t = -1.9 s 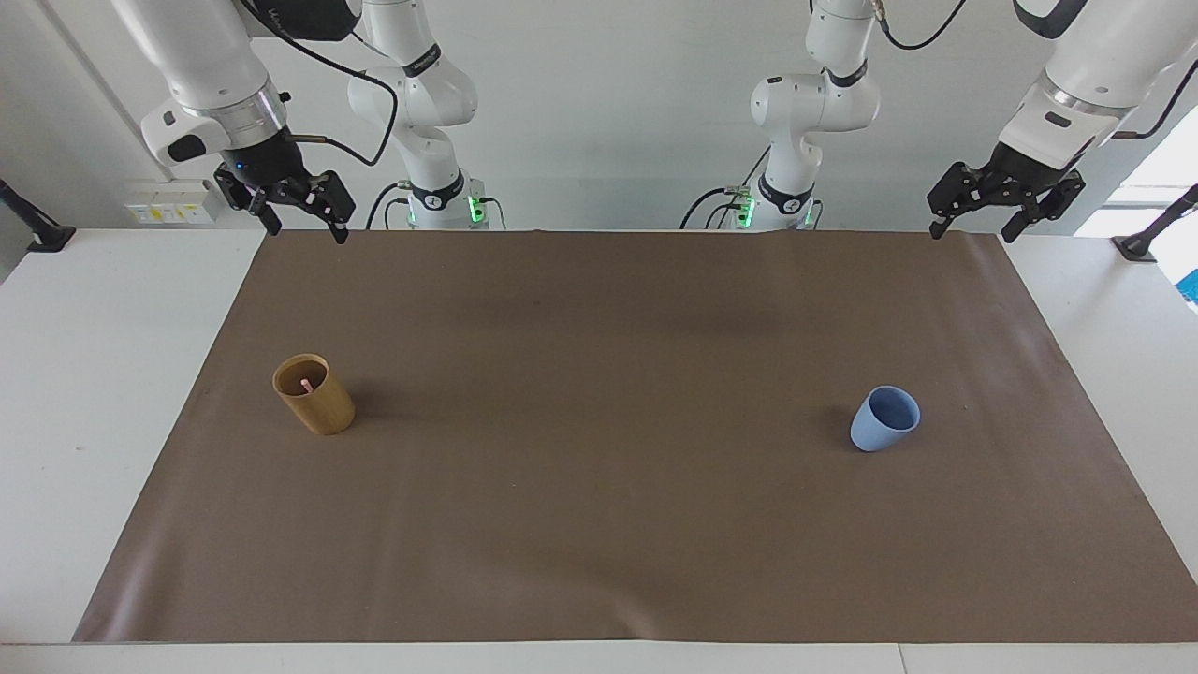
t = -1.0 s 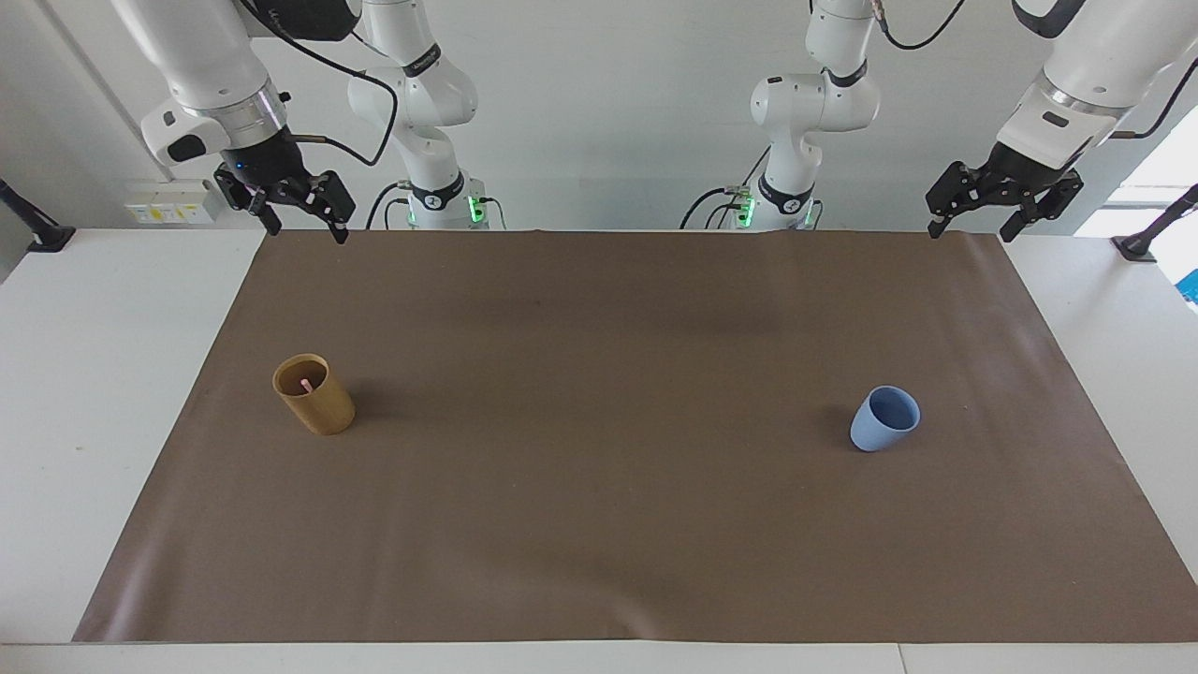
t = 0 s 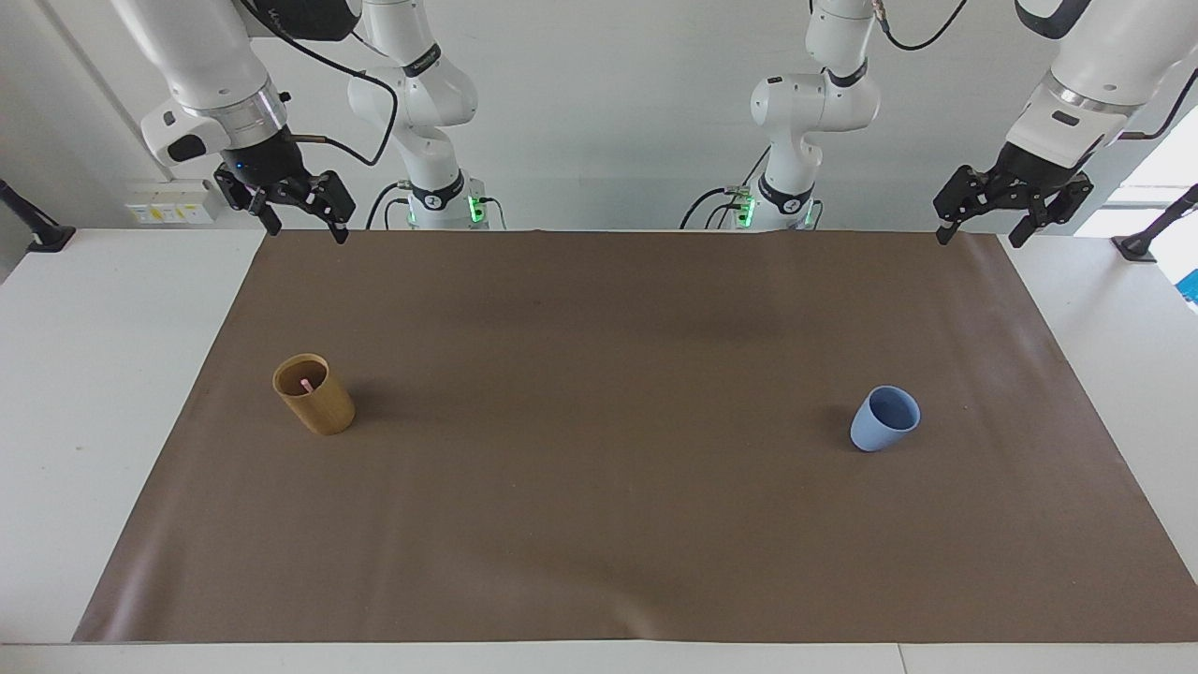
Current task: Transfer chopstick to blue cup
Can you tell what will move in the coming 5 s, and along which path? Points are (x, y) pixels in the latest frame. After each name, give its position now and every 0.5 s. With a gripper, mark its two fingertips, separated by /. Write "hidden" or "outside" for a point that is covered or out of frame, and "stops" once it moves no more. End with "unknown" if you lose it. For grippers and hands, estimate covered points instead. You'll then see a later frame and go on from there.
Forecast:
blue cup: (884, 417) (884, 417) (884, 417) (884, 417) (884, 417) (884, 417) (884, 417) (872, 386) (815, 372) (716, 358) (654, 349)
robot's left gripper: (947, 245)/(1015, 247) (939, 299)/(1004, 302) (916, 358)/(977, 361) (901, 402)/(959, 404) (897, 414)/(953, 416) (895, 414)/(948, 416) (896, 418)/(918, 419) (902, 395)/(904, 395) (791, 369)/(794, 369) (669, 346)/(672, 346) (641, 345)/(643, 345)

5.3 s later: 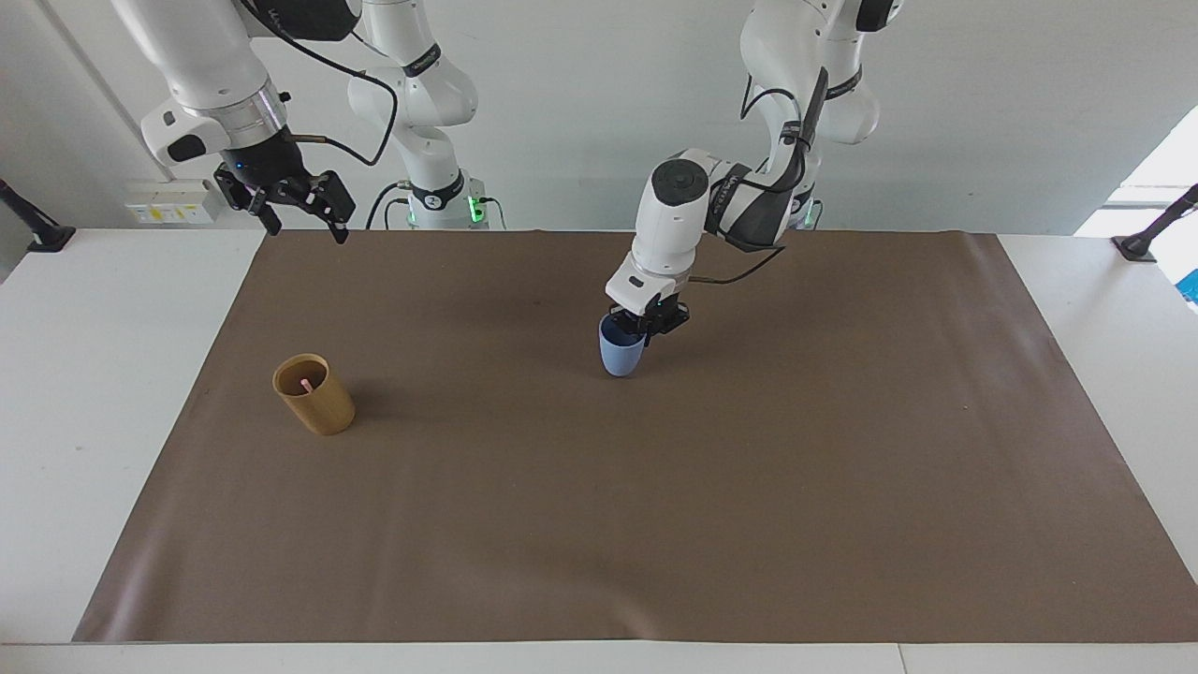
pink chopstick: (314, 397) (314, 397) (314, 397) (314, 397) (314, 397) (314, 397) (314, 397) hidden hidden (312, 378) (340, 351)
robot's left gripper: (634, 342)/(640, 342) (637, 339)/(685, 339) (770, 327)/(827, 331) (908, 298)/(972, 305) (948, 265)/(1016, 270) (937, 262)/(1003, 267) stops
robot's right gripper: (279, 231)/(341, 239) (267, 238)/(329, 246) (244, 296)/(315, 283) (266, 367)/(333, 338) (254, 404)/(317, 371) (277, 425)/(337, 390) (281, 421)/(331, 389) (306, 408)/(316, 400) (298, 406)/(302, 403) (300, 381)/(304, 378) (334, 350)/(338, 348)

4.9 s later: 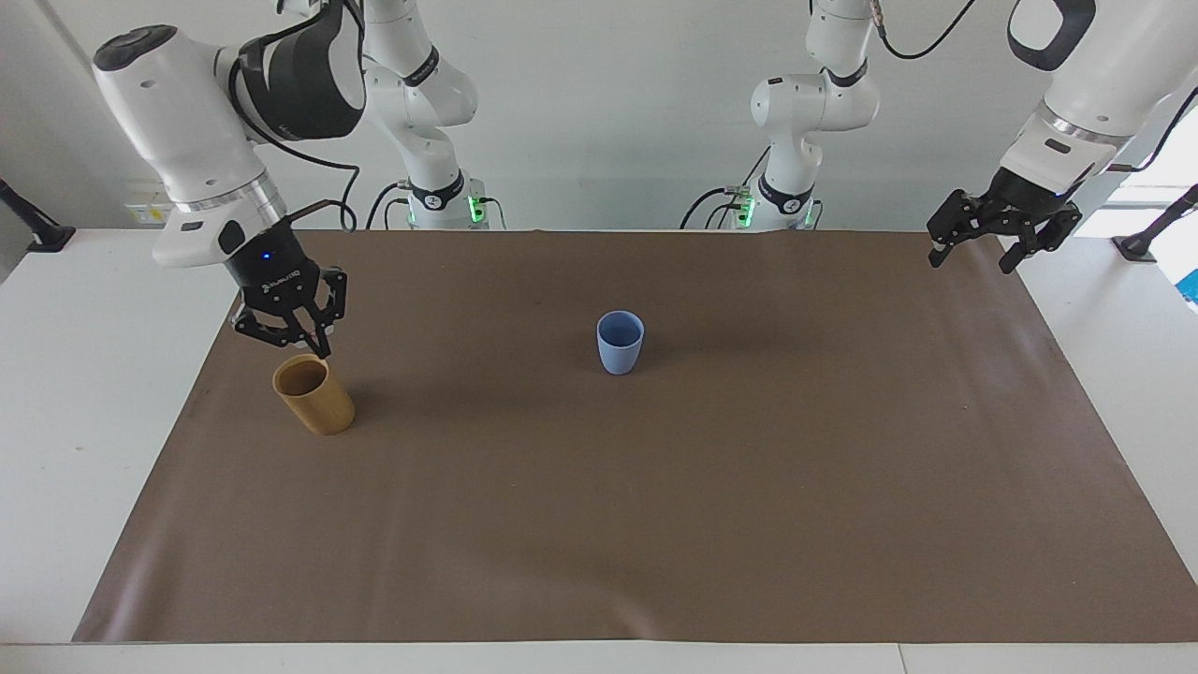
pink chopstick: (324, 358) (414, 320) (557, 303) (623, 307) (623, 331) (621, 342) stops
robot's right gripper: (322, 356)/(327, 353) (421, 328)/(425, 326) (567, 313)/(572, 310) (638, 314)/(642, 313) (635, 334)/(639, 332) (640, 346)/(644, 344) (613, 354)/(656, 339) (532, 354)/(596, 343) (408, 303)/(477, 303) (331, 247)/(400, 255) (265, 231)/(333, 239)

